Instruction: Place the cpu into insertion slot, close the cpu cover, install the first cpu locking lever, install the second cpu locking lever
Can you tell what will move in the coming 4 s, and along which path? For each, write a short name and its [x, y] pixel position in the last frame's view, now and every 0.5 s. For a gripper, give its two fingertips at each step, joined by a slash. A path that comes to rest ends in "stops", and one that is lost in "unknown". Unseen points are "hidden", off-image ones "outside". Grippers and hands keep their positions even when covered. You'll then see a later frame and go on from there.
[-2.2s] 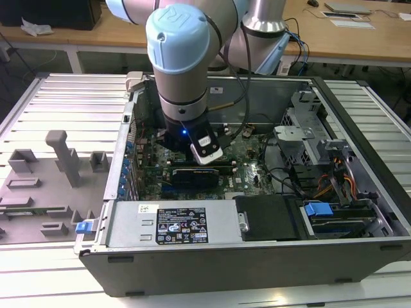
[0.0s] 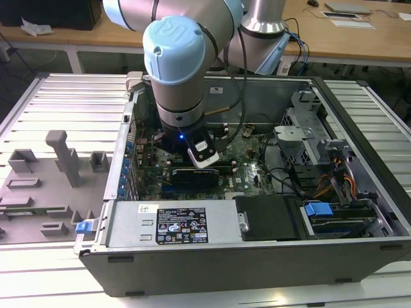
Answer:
gripper: [188, 159]/[188, 159] [188, 154]/[188, 154] [190, 157]/[190, 157] [200, 158]/[200, 158] [207, 157]/[207, 157] [207, 152]/[206, 152] [206, 147]/[206, 147] [206, 143]/[206, 143] [206, 143]/[206, 143]

